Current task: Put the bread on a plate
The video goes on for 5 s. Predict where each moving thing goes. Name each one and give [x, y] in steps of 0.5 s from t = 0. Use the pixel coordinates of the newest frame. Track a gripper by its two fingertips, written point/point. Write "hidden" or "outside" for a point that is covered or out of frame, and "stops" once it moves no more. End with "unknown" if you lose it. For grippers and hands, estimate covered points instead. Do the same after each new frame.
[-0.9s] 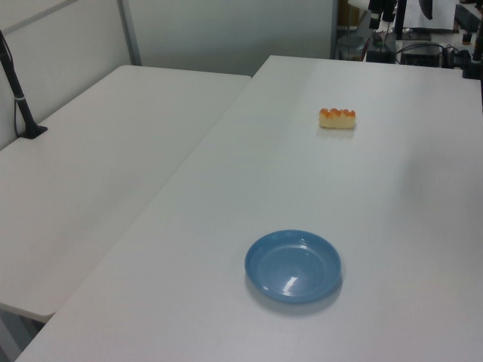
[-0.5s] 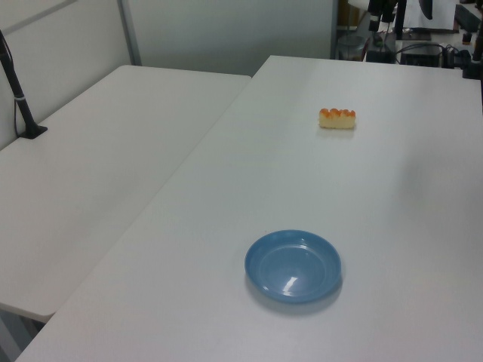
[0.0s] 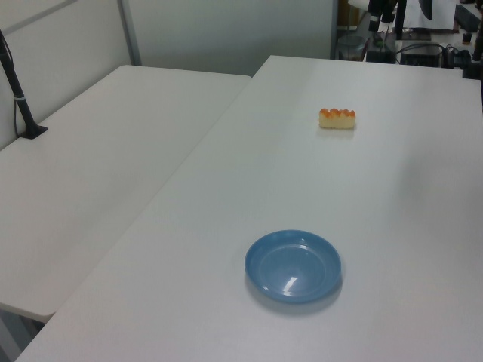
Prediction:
bread with orange top: [337, 118] [337, 118] [337, 118] [337, 118] [337, 118] [337, 118] [337, 118] [337, 118] [335, 114] [329, 95] [316, 116]
black robot gripper: [373, 31]/[386, 23] [373, 31]/[386, 23] [373, 31]/[386, 23] [369, 36]/[382, 27] [356, 52]/[365, 41] [346, 75]/[354, 62] [341, 100]/[349, 88] [339, 119]/[346, 108] [336, 121]/[341, 112] [331, 102]/[336, 94] [318, 126]/[324, 116]

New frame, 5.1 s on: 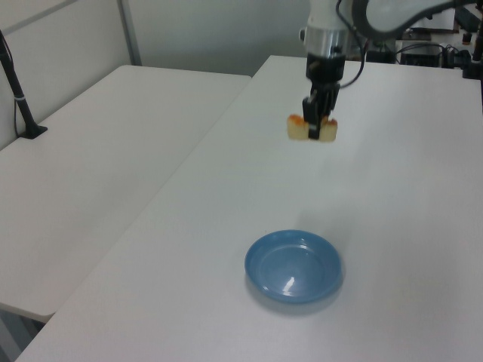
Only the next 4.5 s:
bread with orange top: [312, 128] [308, 185] [304, 226] [298, 242] [292, 254] [293, 262] stops
black robot gripper: [313, 138]/[320, 127] [309, 195]/[316, 183] [305, 237]/[312, 223] [298, 255]/[307, 240] [292, 268]/[301, 253] [282, 266]/[305, 240] [300, 159]/[323, 136] [368, 35]/[390, 22] [369, 31]/[389, 21] [364, 43]/[381, 32]

